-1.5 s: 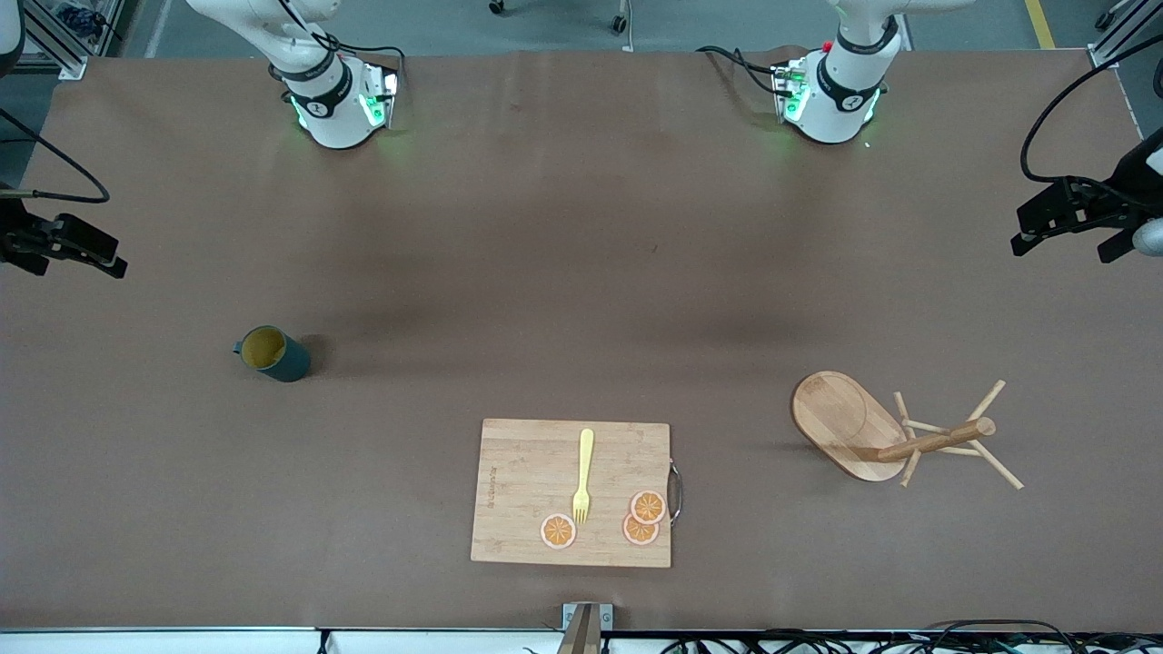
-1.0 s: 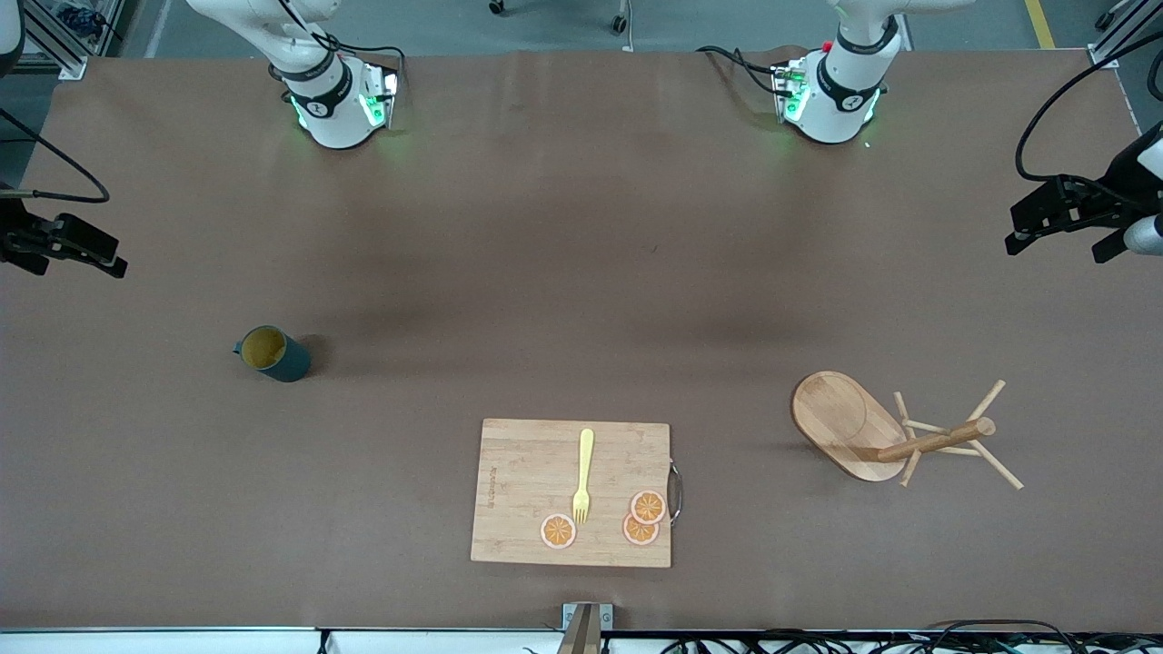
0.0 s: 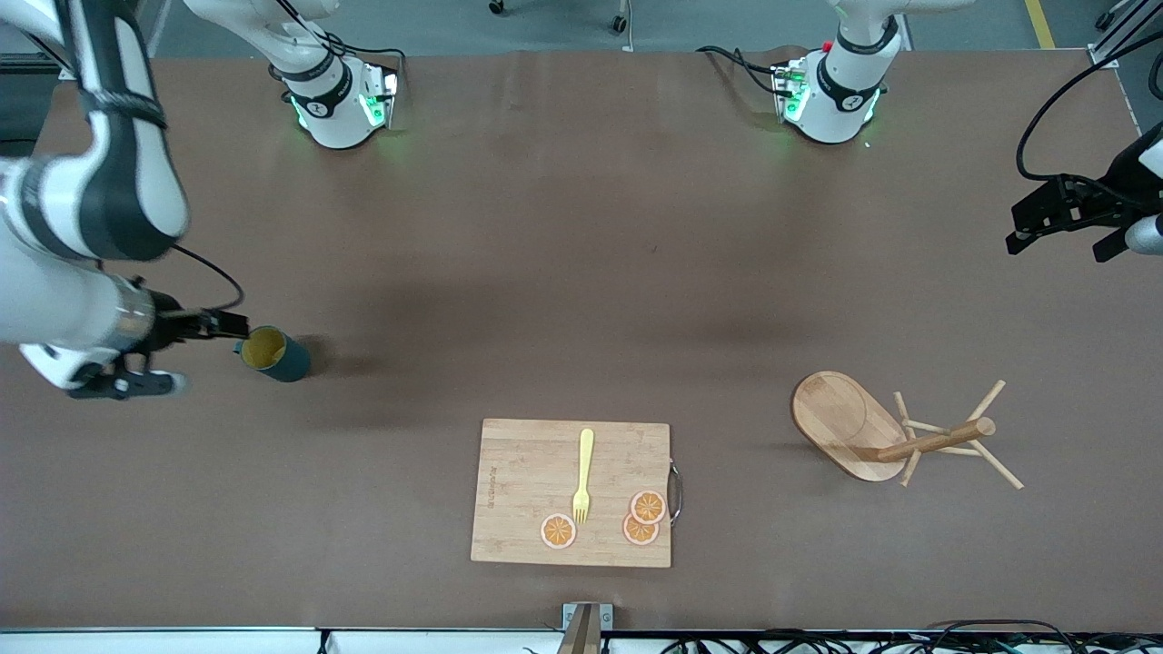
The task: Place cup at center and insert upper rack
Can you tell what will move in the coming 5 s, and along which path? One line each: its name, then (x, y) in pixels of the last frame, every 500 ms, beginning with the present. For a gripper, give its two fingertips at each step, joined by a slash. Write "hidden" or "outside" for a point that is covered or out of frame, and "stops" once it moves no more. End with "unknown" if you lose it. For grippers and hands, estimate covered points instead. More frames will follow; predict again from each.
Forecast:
dark teal mug: (274, 354) (274, 354) (274, 354) (274, 354) (278, 354) (307, 355) hidden (574, 298) (604, 295) (622, 286) (625, 283)
robot's left gripper: (1013, 248)/(1093, 255) (1012, 248)/(1093, 255) (1012, 248)/(1093, 255) (1013, 248)/(1093, 255) (1013, 248)/(1093, 255) (1013, 248)/(1093, 255) (1013, 248)/(1093, 255) (1015, 248)/(1095, 255) (962, 243)/(1037, 255) (866, 200)/(940, 209) (818, 166)/(893, 173)
robot's right gripper: (183, 333)/(242, 330) (242, 348)/(293, 344) (265, 341)/(303, 339) (275, 341)/(303, 339) (290, 342)/(295, 341) (304, 338)/(307, 338) (434, 316)/(437, 315) (579, 276)/(581, 275) (625, 273)/(627, 272) (637, 268)/(640, 267) (635, 267)/(663, 261)

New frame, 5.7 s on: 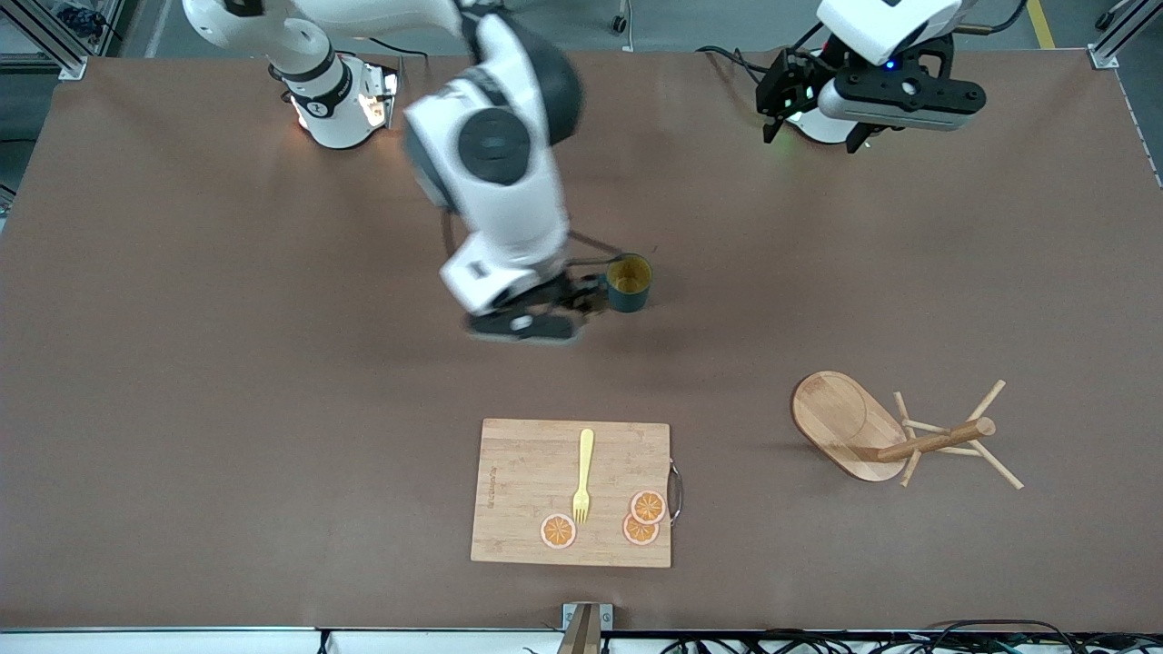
robot's left gripper: (766, 137)/(843, 146) (675, 112)/(748, 120) (567, 100)/(632, 107) (534, 103)/(590, 107) (549, 136)/(602, 136) (541, 163)/(590, 164) (535, 183)/(582, 181) (542, 218)/(588, 212) (552, 246)/(597, 236) (556, 242)/(600, 233) (564, 256)/(607, 248)
robot's right gripper: (509, 317)/(571, 322) (260, 375)/(325, 388) (107, 354)/(173, 369) (29, 331)/(103, 338) (33, 305)/(107, 308) (55, 277)/(128, 280) stops

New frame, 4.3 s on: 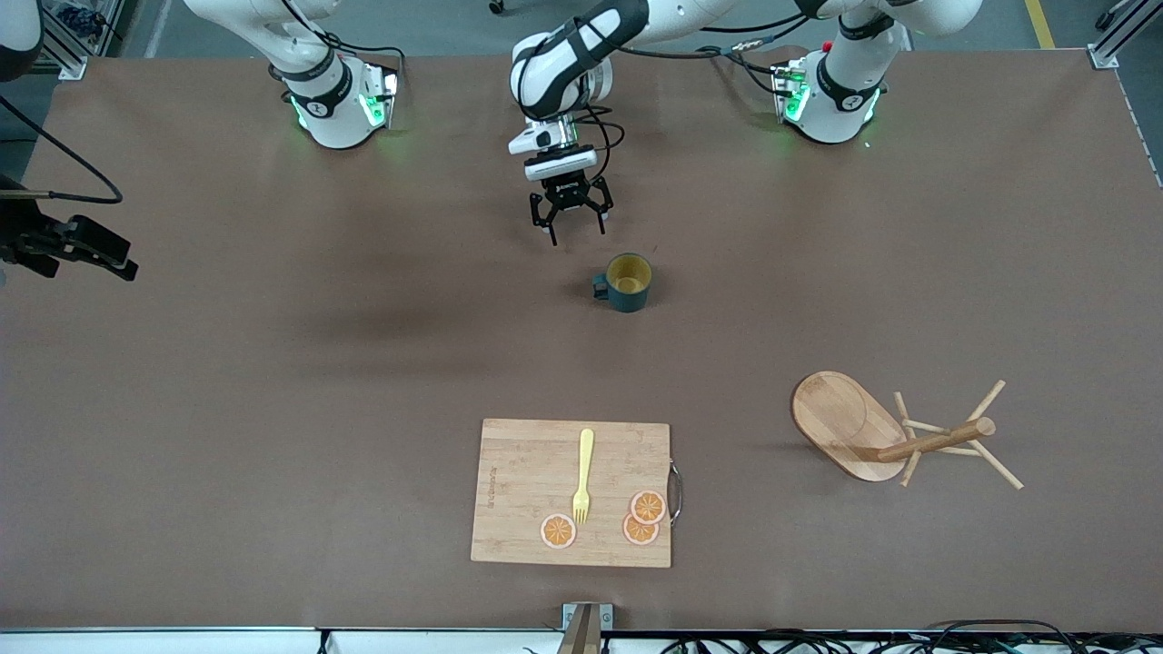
dark teal mug: (625, 283) (625, 283) (625, 283) (625, 283) (625, 283) (624, 283) (622, 282) (619, 284) (612, 285) (604, 266) (635, 283)
robot's left gripper: (558, 244)/(602, 233) (558, 248)/(601, 241) (564, 268)/(602, 261) (563, 279)/(598, 273) (568, 288)/(602, 282) (576, 295)/(605, 289) (582, 296)/(597, 293) (587, 298)/(592, 297) (583, 300)/(586, 299) (565, 281)/(568, 280) (586, 298)/(589, 296)

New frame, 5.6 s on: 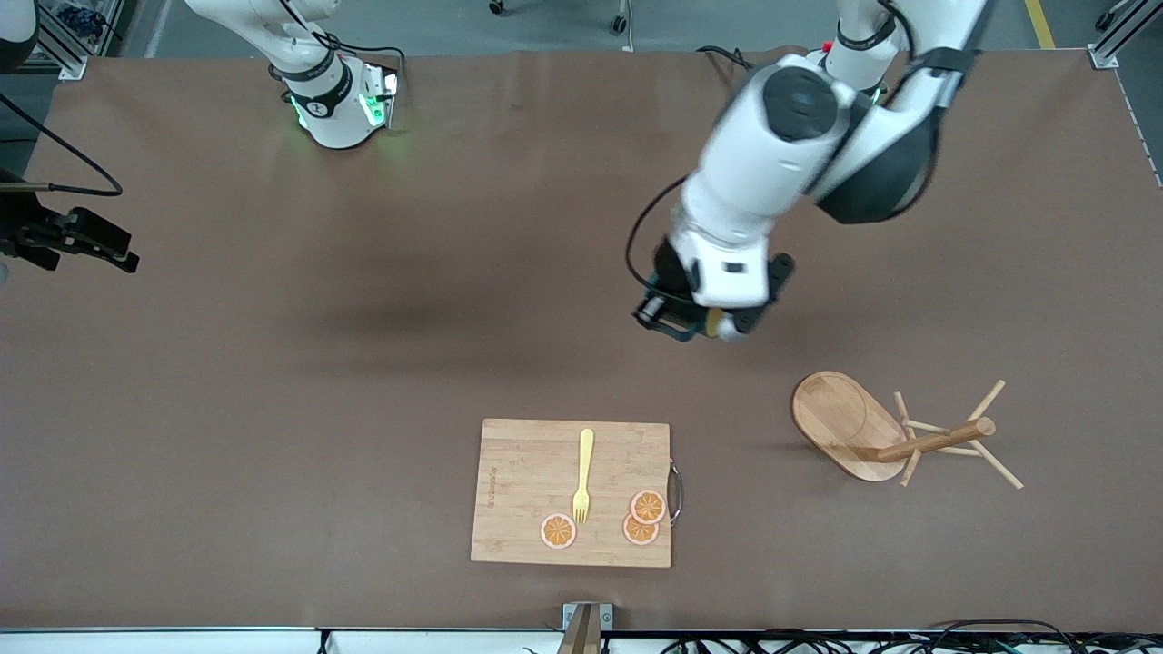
dark teal mug: (703, 314) (773, 329) (839, 353) (850, 377) (870, 396) (885, 406) (896, 413) (902, 422) stops
robot's left gripper: (645, 323)/(648, 321) (746, 358)/(747, 355) (837, 392)/(837, 389) (845, 420)/(845, 417) (870, 432)/(869, 429) (894, 447)/(893, 444) (914, 456)/(910, 443) (957, 475)/(942, 423) (1007, 424)/(1018, 381) (1017, 352)/(1074, 339) (1017, 289)/(1087, 286)

